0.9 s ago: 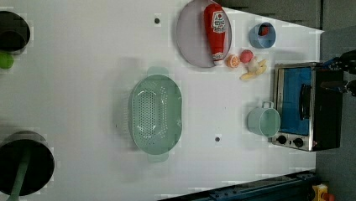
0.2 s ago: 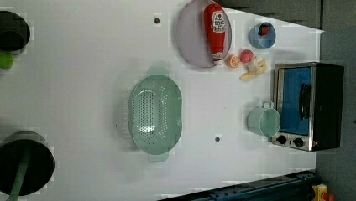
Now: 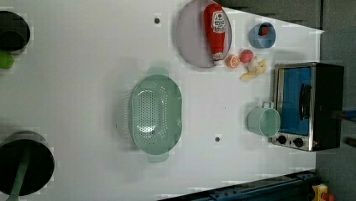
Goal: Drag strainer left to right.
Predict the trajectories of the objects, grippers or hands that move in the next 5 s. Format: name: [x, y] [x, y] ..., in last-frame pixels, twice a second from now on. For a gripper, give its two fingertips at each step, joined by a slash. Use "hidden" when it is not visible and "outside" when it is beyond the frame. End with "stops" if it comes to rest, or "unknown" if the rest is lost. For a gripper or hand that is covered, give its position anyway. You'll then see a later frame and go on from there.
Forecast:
green oval strainer: [155, 114] [155, 114] [155, 114] [156, 114] [156, 114] [158, 113] [163, 112] [174, 111] [187, 112] [200, 113] [220, 111]
black robot gripper: [332, 114]/[345, 140] [229, 113]/[247, 138] [163, 106]/[178, 134] [159, 101]/[168, 130] [156, 100]/[163, 127] [161, 95]/[165, 122] [170, 93]/[174, 119] [181, 95]/[185, 120] [193, 96]/[196, 121] [204, 98]/[207, 122] [223, 97]/[224, 120]

